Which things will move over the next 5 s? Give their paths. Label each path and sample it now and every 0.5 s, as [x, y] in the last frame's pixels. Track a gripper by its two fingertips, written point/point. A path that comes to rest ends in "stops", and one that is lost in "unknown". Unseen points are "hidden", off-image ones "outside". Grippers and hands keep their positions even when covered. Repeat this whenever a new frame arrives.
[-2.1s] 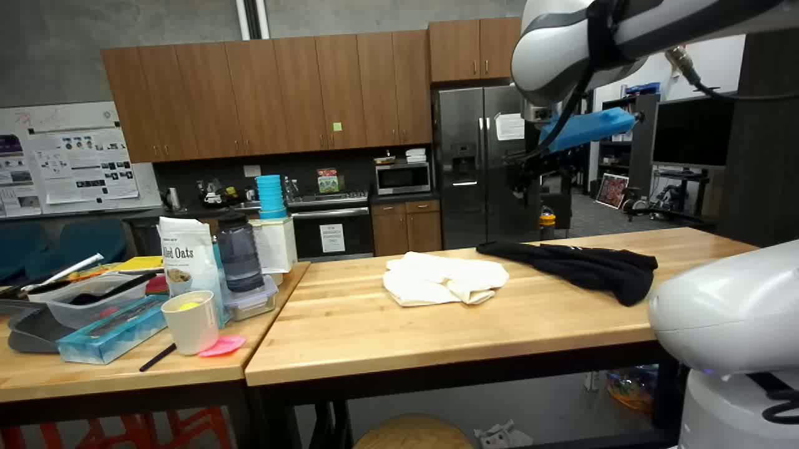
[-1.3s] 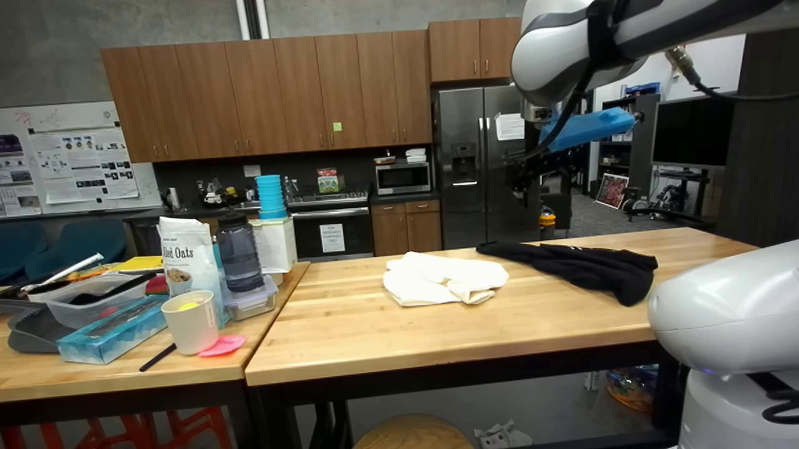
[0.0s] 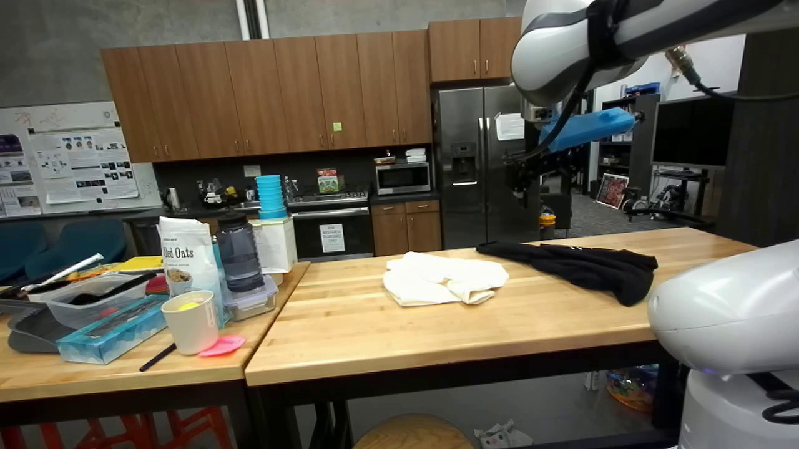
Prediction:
gripper: [562, 197]/[524, 209] [560, 190]/[522, 202] [555, 178]/[518, 191] [559, 150]/[522, 162] [563, 142]/[526, 153] [561, 156]/[524, 166] [550, 169]/[517, 179] [542, 148]/[510, 157] [542, 149]/[510, 158] [556, 172]/[525, 180] [544, 175]/[519, 183]

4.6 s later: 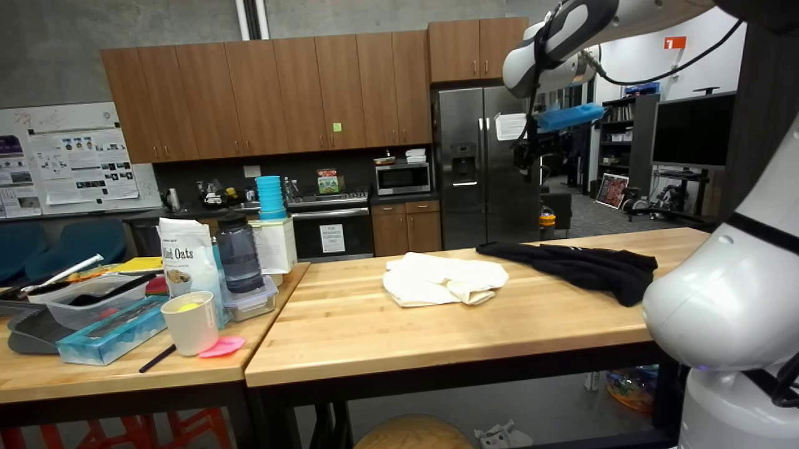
gripper: [559, 176]/[529, 184] [532, 170]/[508, 178] [511, 163]/[488, 172] [511, 162]/[488, 171] [510, 164]/[487, 173] [496, 165]/[474, 174] [478, 165]/[456, 173] [471, 182]/[450, 190] [473, 193]/[453, 201] [478, 198]/[458, 206] [478, 198]/[458, 206]

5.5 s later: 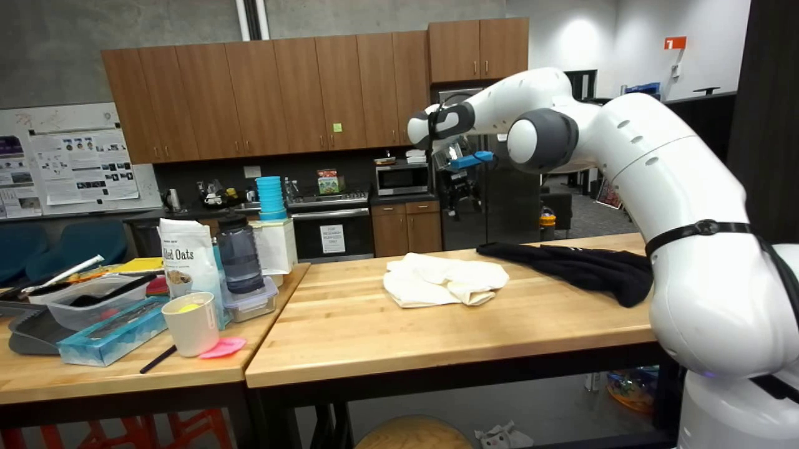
gripper: [480, 214]/[460, 222] [480, 231]/[461, 239] [479, 232]/[459, 240] [479, 232]/[460, 241] [485, 241]/[465, 250] [493, 259]/[473, 267] stops

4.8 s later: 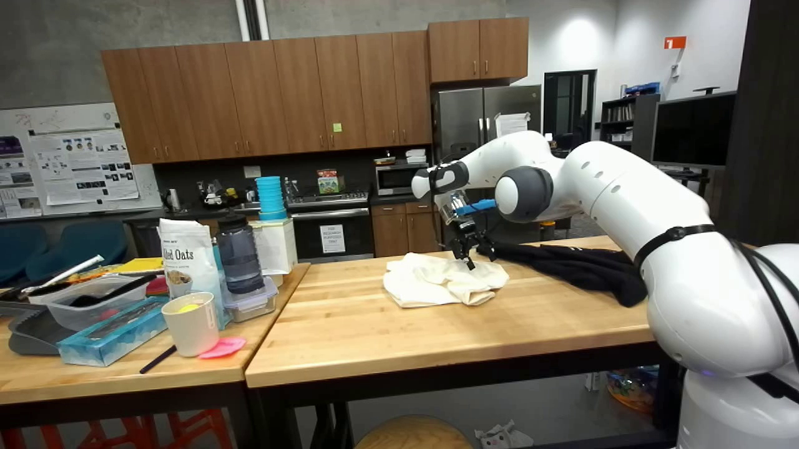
gripper: [495, 261]/[475, 269] [493, 262]/[474, 270] [487, 263]/[468, 271] [478, 263]/[459, 271] [477, 264]/[458, 273] [475, 266]/[456, 276] [475, 266]/[456, 276] [475, 266]/[456, 276] [474, 267]/[455, 277] [469, 267]/[451, 277] [464, 274]/[456, 278]

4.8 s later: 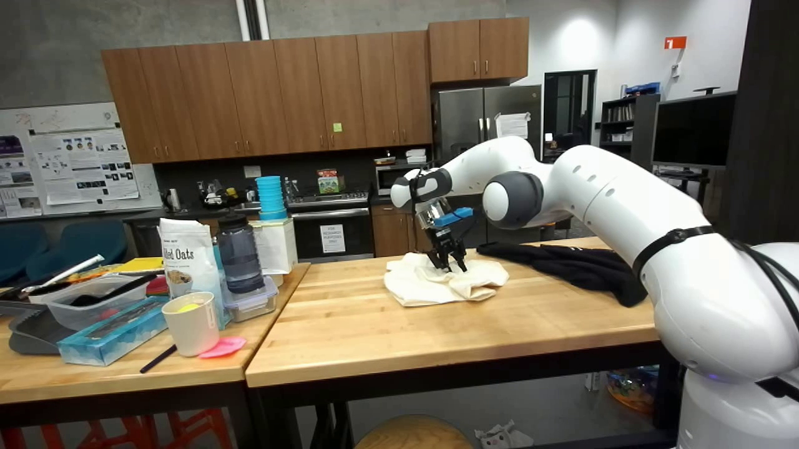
white cloth: [443, 279] [442, 279] [438, 277] [434, 276] [429, 274] [424, 271] [420, 268] [427, 271] [438, 274] [453, 274] [468, 278]
gripper: [465, 272]/[454, 278] [461, 276]/[460, 277] [456, 270]/[456, 270] [451, 259]/[451, 259] [448, 255]/[448, 255] [441, 248]/[441, 248] [429, 243]/[429, 243] [443, 250]/[443, 250] [456, 262]/[456, 262] [470, 268]/[470, 268] [486, 276]/[486, 276]

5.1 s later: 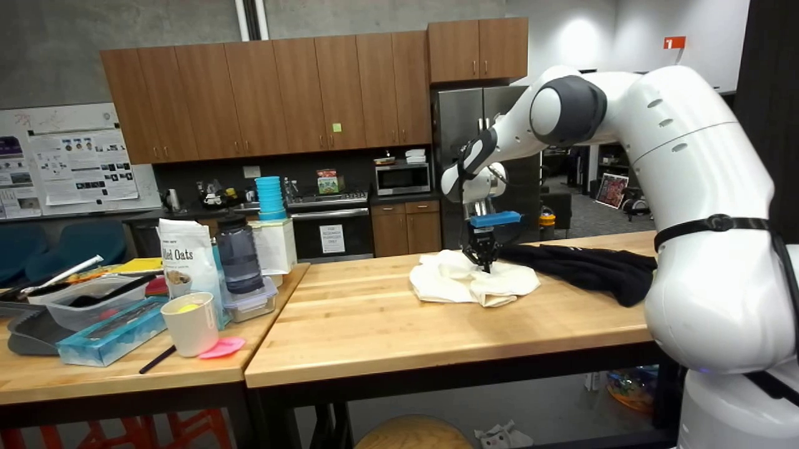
white cloth: [472, 279] [457, 282] [446, 277] [455, 277] [483, 267] [511, 247] [521, 231] [523, 227] [516, 231] stops
gripper: [488, 278]/[488, 278] [472, 269]/[472, 269] [457, 258]/[457, 258] [470, 258]/[470, 258] [490, 243]/[490, 243] [507, 215]/[507, 215] [522, 194]/[522, 194] [526, 191]/[526, 191] [520, 195]/[520, 195] stops

